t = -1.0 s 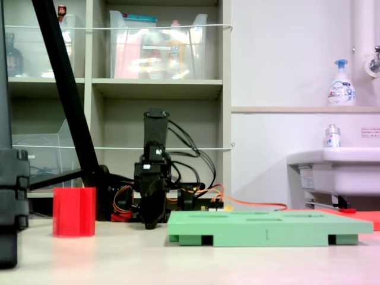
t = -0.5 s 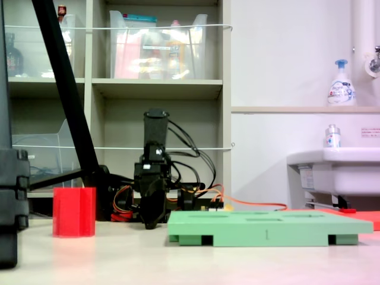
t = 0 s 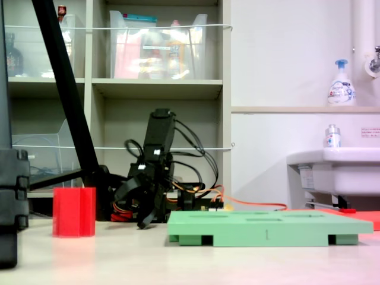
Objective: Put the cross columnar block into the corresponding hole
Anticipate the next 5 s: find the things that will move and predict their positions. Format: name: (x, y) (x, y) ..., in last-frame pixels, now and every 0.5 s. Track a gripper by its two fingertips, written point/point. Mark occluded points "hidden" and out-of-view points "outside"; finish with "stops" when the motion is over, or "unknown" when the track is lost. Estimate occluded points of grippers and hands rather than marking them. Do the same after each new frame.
red cross-shaped block: (74, 212) (74, 212) (74, 212) (74, 212) (74, 212) (75, 209) (98, 193) (188, 169) (272, 182) (281, 186) (295, 187)
black robot gripper: (115, 208)/(141, 227) (87, 200)/(129, 216) (65, 179)/(119, 198) (45, 166)/(109, 187) (34, 185)/(102, 207) (50, 199)/(101, 207) (79, 184)/(126, 191) (167, 162)/(213, 165) (249, 178)/(295, 175) (259, 182)/(305, 179) (271, 185)/(317, 178)

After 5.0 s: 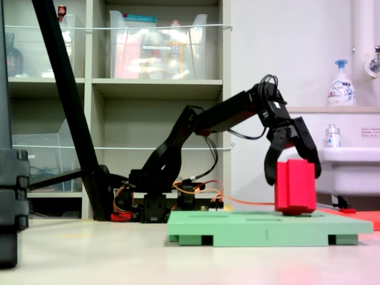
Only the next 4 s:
red cross-shaped block: (295, 187) (303, 192) (304, 202) (304, 207) (303, 213) stops
black robot gripper: (271, 185)/(317, 178) (278, 190)/(324, 182) (277, 194)/(326, 187) (260, 169)/(318, 164) (243, 144)/(311, 141) (149, 9)/(158, 13) (145, 217)/(153, 220) (148, 228)/(152, 228) (148, 228)/(152, 228)

